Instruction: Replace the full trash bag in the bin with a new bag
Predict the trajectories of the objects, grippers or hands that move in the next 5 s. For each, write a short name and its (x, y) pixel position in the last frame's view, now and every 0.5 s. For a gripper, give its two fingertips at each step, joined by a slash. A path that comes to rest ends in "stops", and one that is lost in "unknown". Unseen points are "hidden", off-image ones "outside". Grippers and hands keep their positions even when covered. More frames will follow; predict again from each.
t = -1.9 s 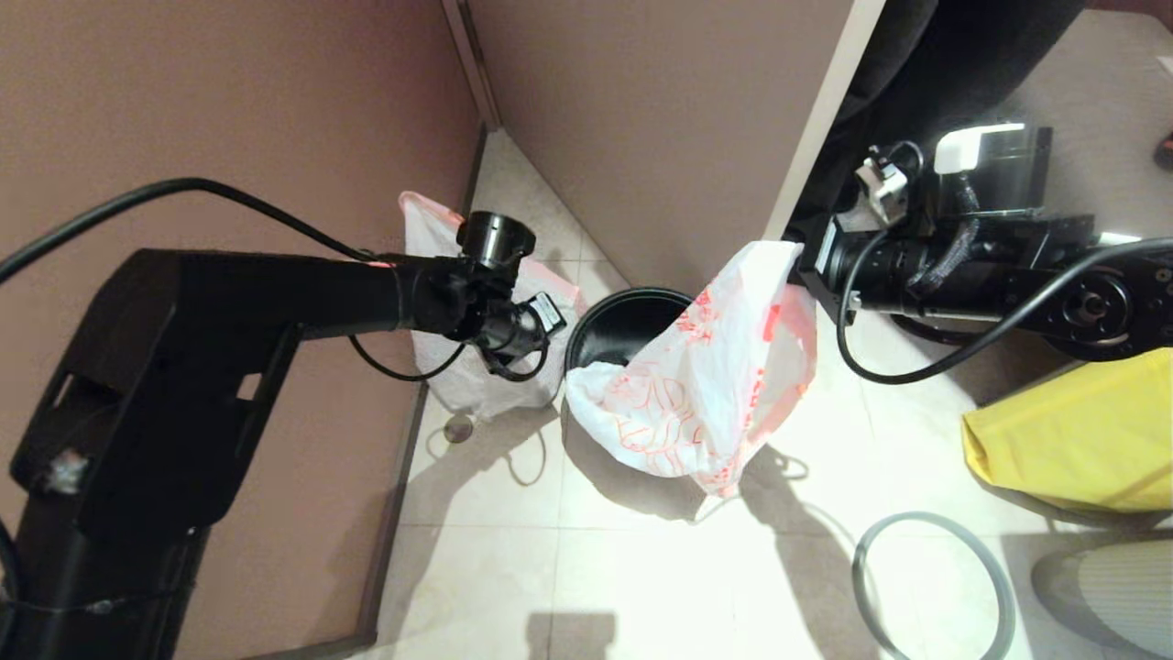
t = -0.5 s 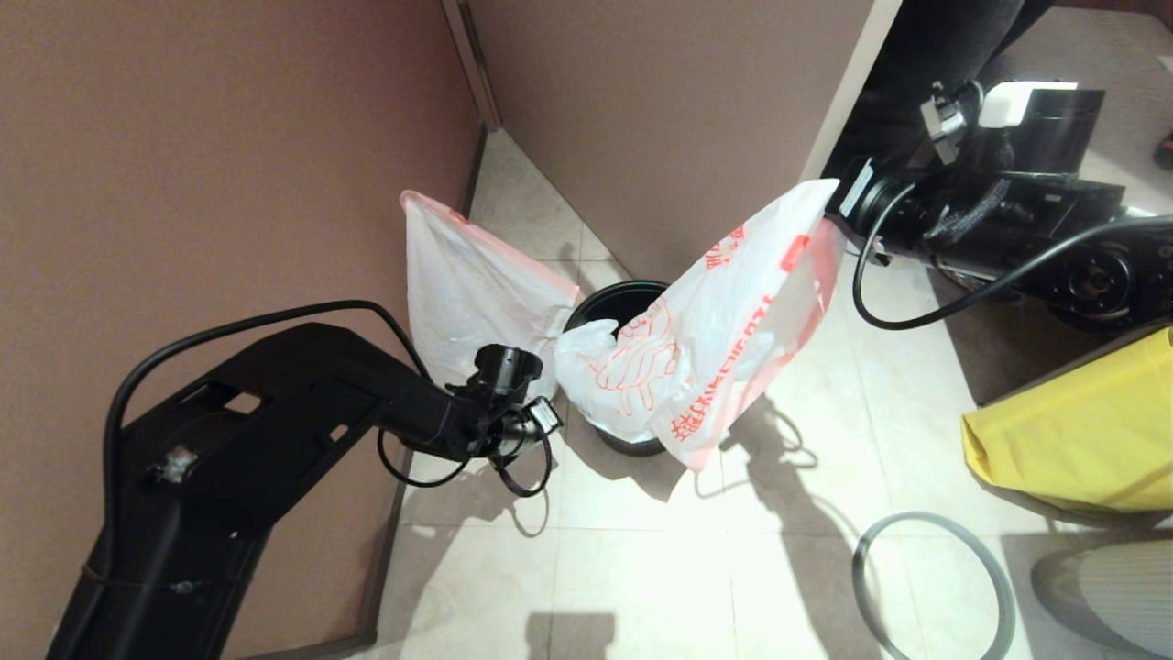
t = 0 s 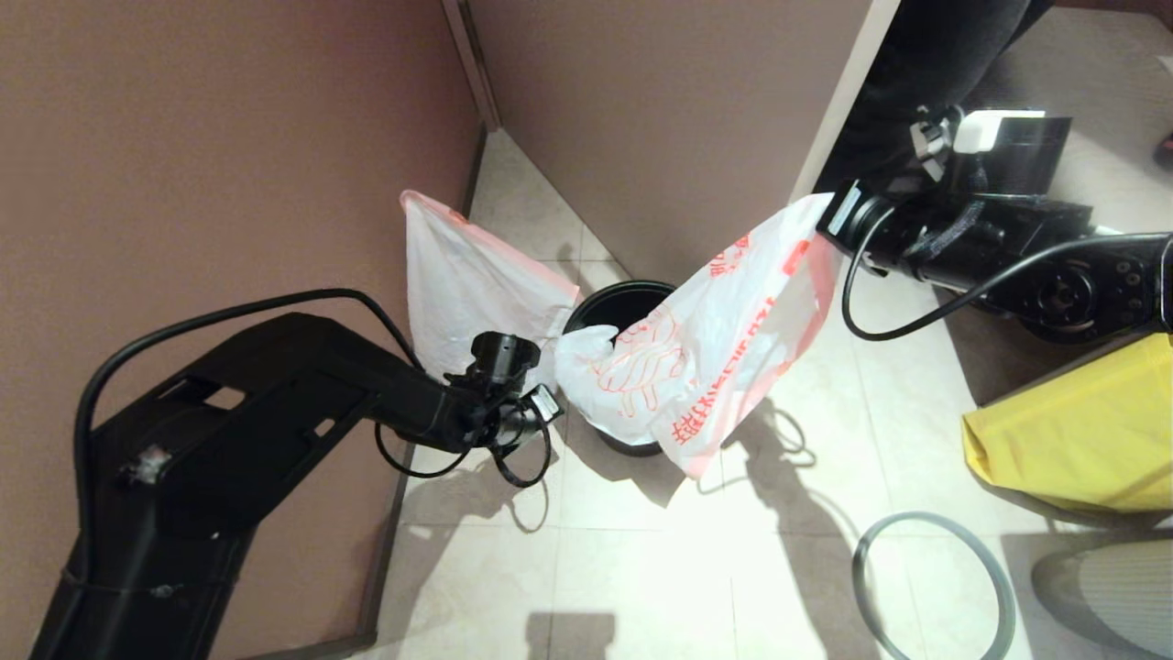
robot's left gripper: (541, 421)/(542, 420) (575, 397)/(576, 396) (574, 372)/(575, 371) (580, 365)/(581, 364) (555, 382)/(556, 381) (539, 389)/(540, 388) (560, 392)/(561, 391) (571, 376)/(572, 375) (582, 351)/(583, 351) (597, 378)/(598, 377) (580, 379)/(581, 379)
robot's right gripper: (802, 213)/(803, 214) (799, 207)/(800, 208) (791, 207)/(793, 208) (771, 221)/(772, 222) (812, 216)/(813, 216) (816, 206)/(817, 207) (814, 195)/(815, 196) (807, 196)/(808, 197) (785, 208)/(785, 209) (782, 215)/(783, 216) (782, 224)/(783, 225)

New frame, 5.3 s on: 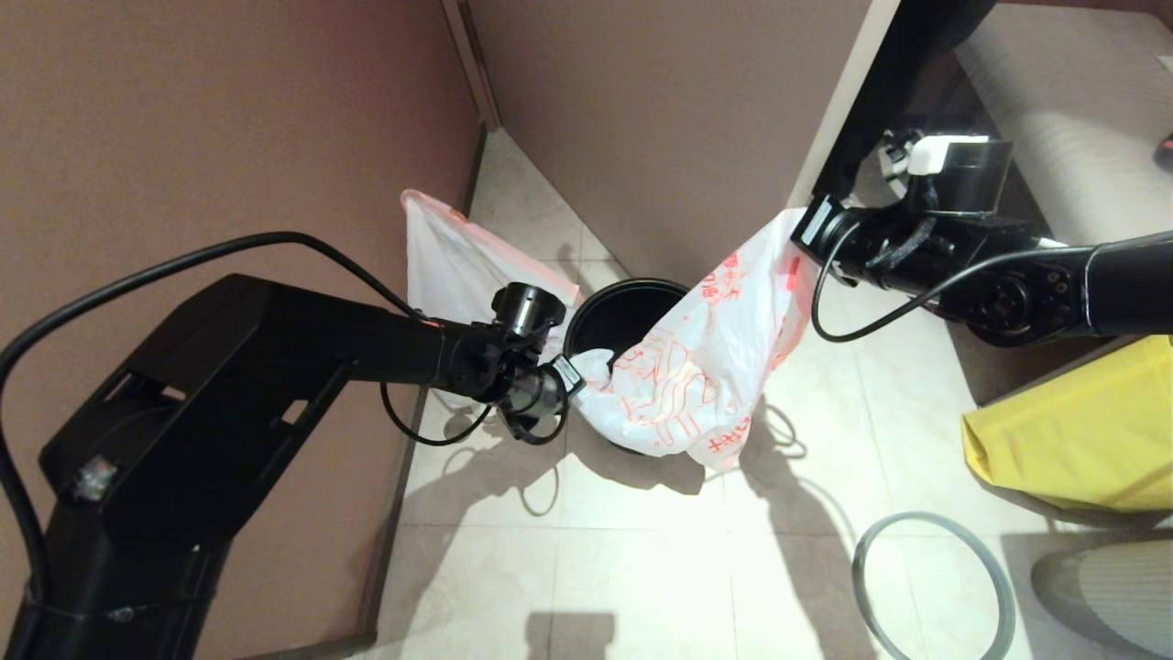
robot's left gripper: (563, 406)/(564, 405) (569, 404)/(570, 403) (576, 389)/(577, 389) (586, 382)/(587, 381) (589, 372)/(590, 371) (592, 377)/(592, 376) (595, 371)/(596, 371) (608, 363)/(609, 363) (619, 386)/(620, 386) (589, 373)/(589, 373) (545, 389)/(546, 388)
robot's right gripper: (780, 226)/(781, 227) (781, 223)/(782, 224) (774, 224)/(776, 225) (762, 229)/(763, 229) (758, 237)/(759, 238) (757, 243)/(758, 243) (745, 250)/(747, 251) (744, 249)/(745, 250) (744, 239)/(745, 239) (728, 241)/(729, 242) (729, 242)/(731, 243)

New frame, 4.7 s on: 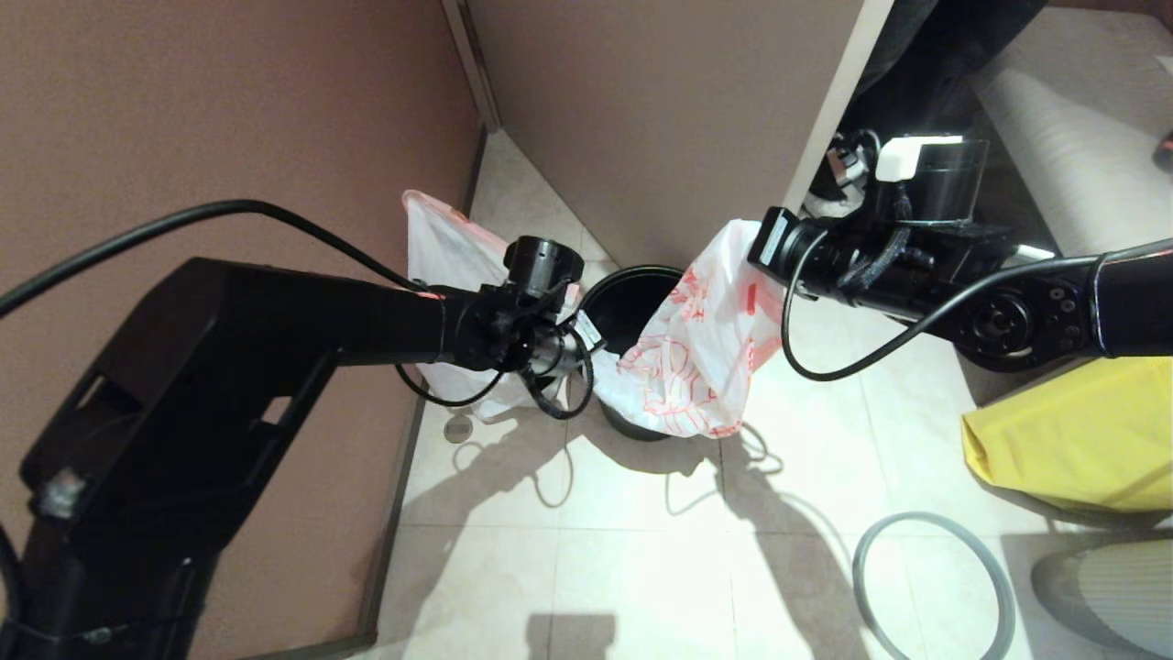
beige door: (676, 121) (681, 122) (685, 123) (690, 123) (694, 123) (696, 122) stops
robot's left gripper: (578, 359)/(579, 358) (531, 392)/(532, 392) (549, 414)/(550, 414) (564, 438)/(565, 438) stops
robot's right gripper: (729, 239)/(730, 240) (727, 247)/(729, 248) (728, 252)/(730, 253) (722, 240)/(724, 240) (712, 241)/(714, 241) (708, 227)/(710, 227) (671, 216)/(673, 216) (667, 236)/(668, 235) (675, 216)/(698, 208) (681, 229)/(738, 217) (705, 266)/(779, 255)

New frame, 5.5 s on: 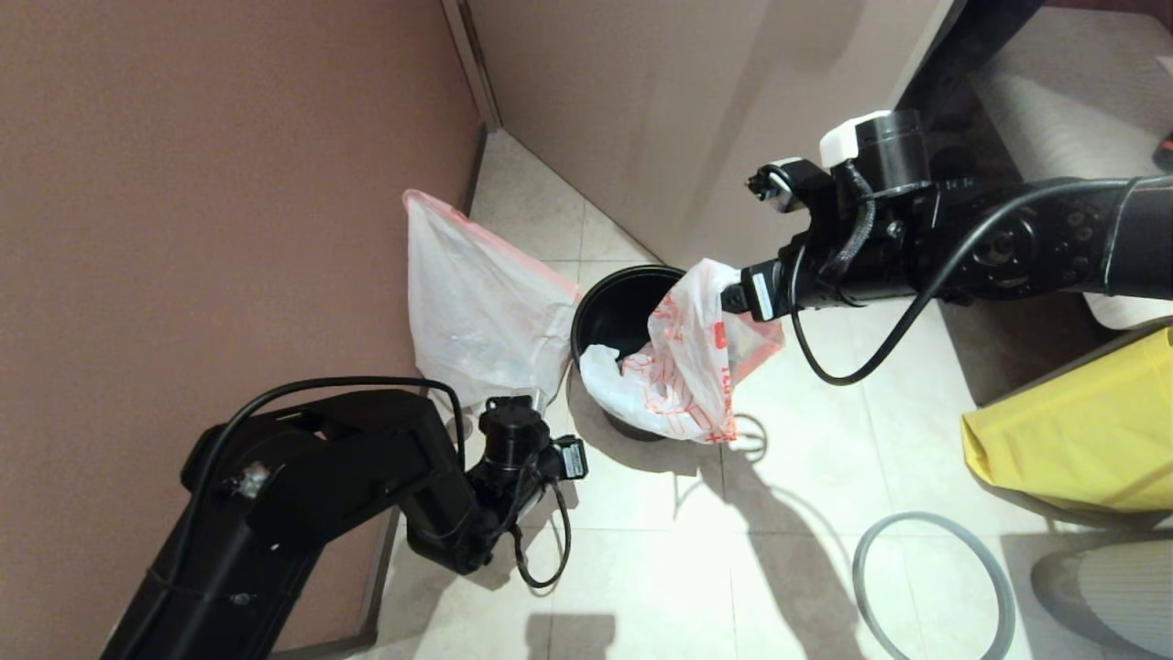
white plastic bag with red print: (686, 358) (699, 344) (700, 343) (699, 343) (700, 343) (695, 343) (689, 344) (681, 346) (682, 347) (673, 352) (661, 353)
robot's right gripper: (710, 296)/(784, 272) (732, 300)/(801, 276) (716, 322)/(785, 306) (700, 344)/(768, 330) (759, 347)/(793, 344) (796, 315)/(797, 315) (748, 332)/(749, 333) (690, 332)/(691, 332) (730, 346)/(731, 346) (701, 357)/(702, 357) (672, 358)/(673, 358)

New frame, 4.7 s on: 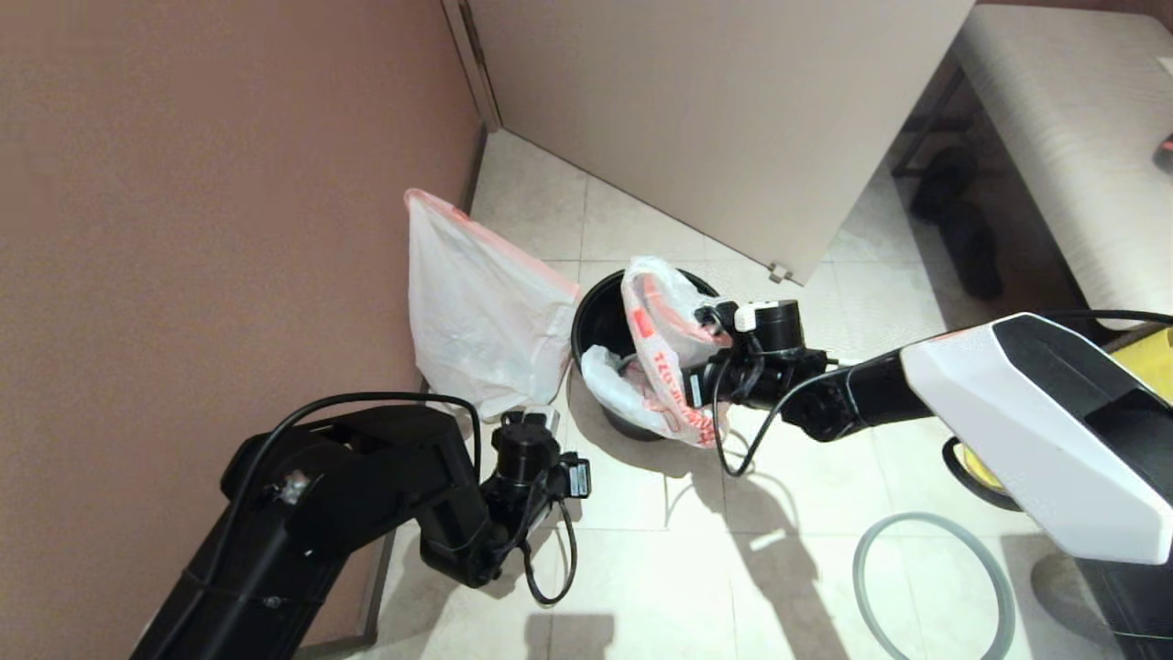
white plastic bag with red print: (663, 358) (660, 350) (665, 345) (684, 332) (687, 332) (687, 332) (686, 332) (686, 332) (682, 334) (680, 335) (686, 325)
beige door: (715, 106) (715, 102) (713, 98) (711, 93) (706, 85) (699, 81) (692, 77) (686, 73) stops
robot's right gripper: (684, 368)/(685, 367) (665, 346)/(667, 345) (672, 324)/(673, 324) (704, 285)/(705, 285) (721, 283)/(722, 284) (725, 352)/(726, 352) (715, 353)/(719, 353) (674, 359)/(718, 358) (658, 362)/(714, 353) (650, 367)/(683, 360) (650, 307)/(651, 307)

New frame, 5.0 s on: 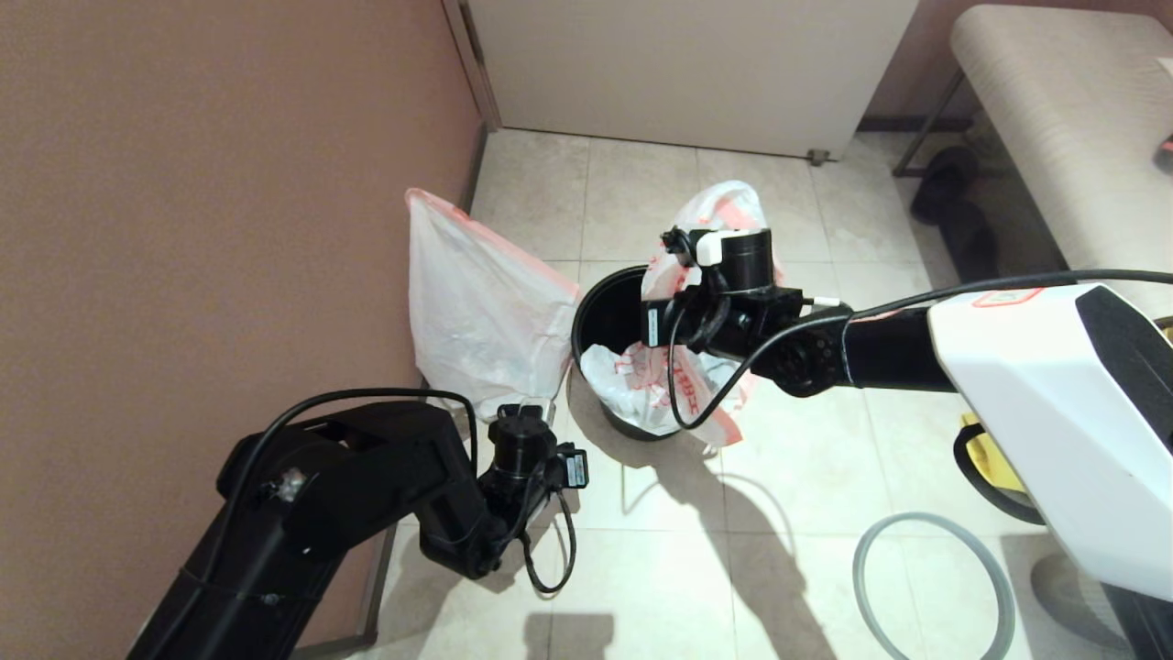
white plastic bag with red print: (686, 325) (691, 325) (693, 327) (695, 325) (700, 319) (700, 319) (701, 319) (703, 319) (706, 320) stops
robot's left gripper: (568, 446)/(569, 446) (568, 446)/(569, 446) (568, 446)/(569, 446) (568, 426)/(569, 426) (551, 415)/(552, 415) (578, 361)/(579, 361) (621, 351)/(622, 351) (632, 375)/(634, 375) (621, 361)/(622, 361) (631, 379)/(632, 378) (622, 355)/(623, 355)
robot's right gripper: (650, 307)/(651, 307) (668, 240)/(669, 240) (688, 242)/(690, 242) (702, 257)/(704, 257) (706, 254)/(707, 254) (710, 259)/(712, 259) (715, 258)/(716, 258) (720, 255)/(721, 255) (698, 276)/(699, 276) stops

